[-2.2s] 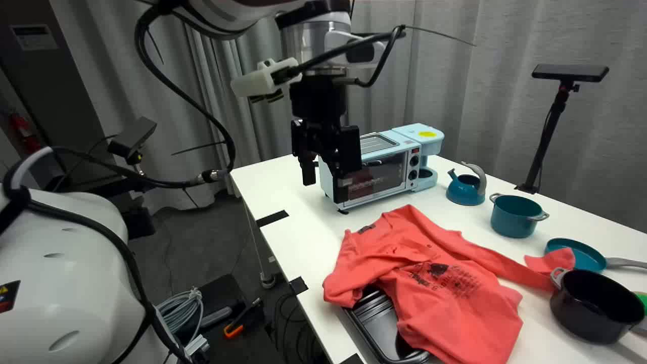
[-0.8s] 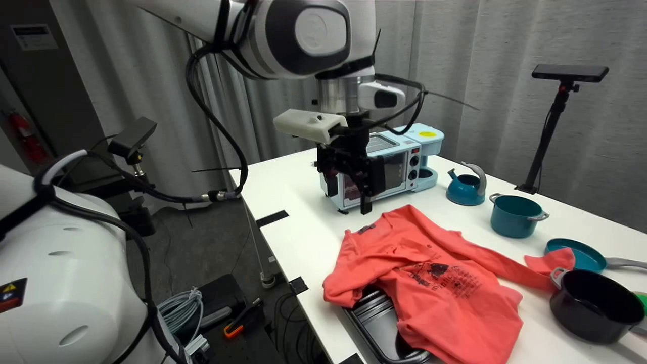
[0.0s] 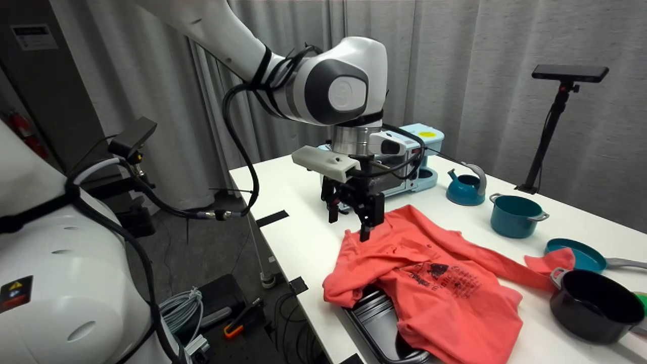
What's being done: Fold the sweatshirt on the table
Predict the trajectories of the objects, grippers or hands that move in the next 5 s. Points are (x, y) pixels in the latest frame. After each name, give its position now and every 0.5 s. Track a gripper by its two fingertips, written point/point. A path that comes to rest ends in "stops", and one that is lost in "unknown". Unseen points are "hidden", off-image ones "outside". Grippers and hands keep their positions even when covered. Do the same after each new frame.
gripper: (364, 239)/(335, 222) (364, 256)/(336, 238) (360, 279)/(332, 261) (346, 295)/(322, 279) (341, 287)/(332, 281) (357, 259)/(354, 257) (384, 226)/(381, 225) (420, 214)/(407, 209) (475, 209)/(446, 194) (516, 233)/(487, 211) (515, 256)/(491, 232)

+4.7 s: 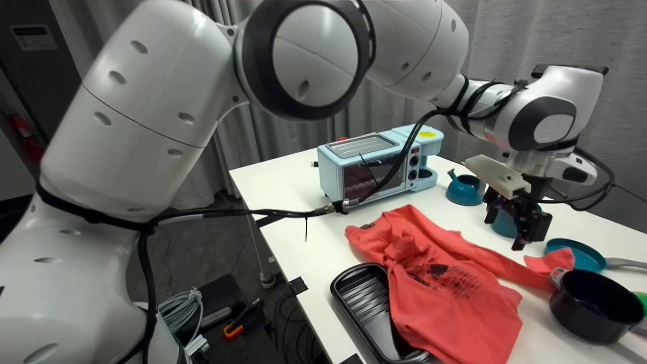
gripper: (516, 250)/(491, 226) (515, 255)/(491, 232) (515, 256)/(491, 233) (523, 254)/(499, 230) (525, 257)/(501, 233) (529, 260)/(505, 236) (527, 262)/(506, 238) (534, 261)/(509, 237) (528, 256)/(495, 233) (513, 249)/(477, 225) (516, 256)/(480, 232)

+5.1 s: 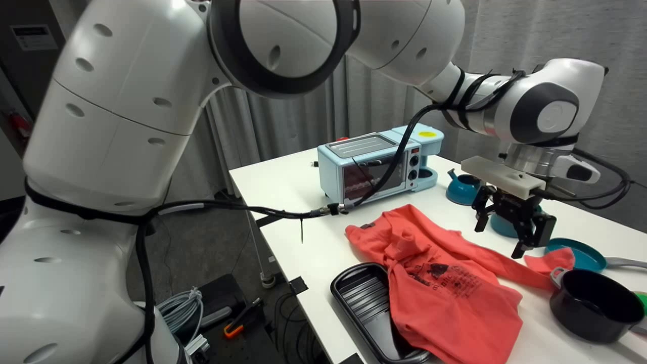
gripper: (516, 259)/(481, 235) (502, 274)/(473, 250) (510, 263)/(482, 241) (508, 276)/(491, 260) (501, 266)/(500, 265) (498, 233)/(497, 231) (463, 216)/(462, 216) (429, 209)/(427, 208) (410, 214)/(401, 211) (428, 225)/(400, 212) (468, 253)/(431, 232)

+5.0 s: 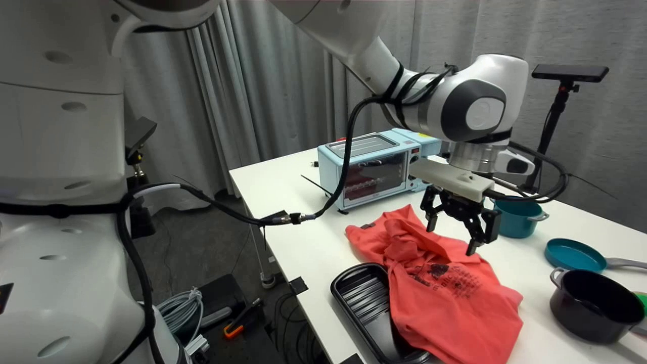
red sweatshirt: (438, 283) (438, 283) (438, 283) (439, 283) (435, 280) (428, 271) (413, 246) (405, 240) (401, 241) stops
gripper: (468, 253)/(431, 232) (511, 306)/(471, 276) (523, 352)/(482, 316) (522, 352)/(496, 329) (493, 311)/(490, 308) (448, 240)/(445, 238) (397, 203)/(394, 201) (384, 183)/(381, 181) (386, 190)/(371, 182) (406, 199)/(378, 185) (431, 245)/(398, 231)

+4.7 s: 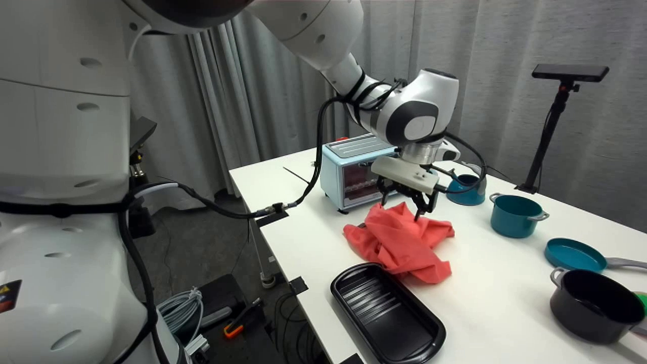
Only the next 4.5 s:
red sweatshirt: (400, 242) (400, 242) (400, 242) (400, 242) (397, 238) (394, 233) stops
gripper: (415, 219)/(385, 205) (442, 258)/(410, 247) (427, 282)/(415, 277) (421, 275)/(420, 275) (397, 228)/(396, 228) (362, 202)/(362, 201) (351, 188)/(351, 188) (362, 181)/(351, 177) (395, 181)/(367, 172) (426, 175)/(390, 167)

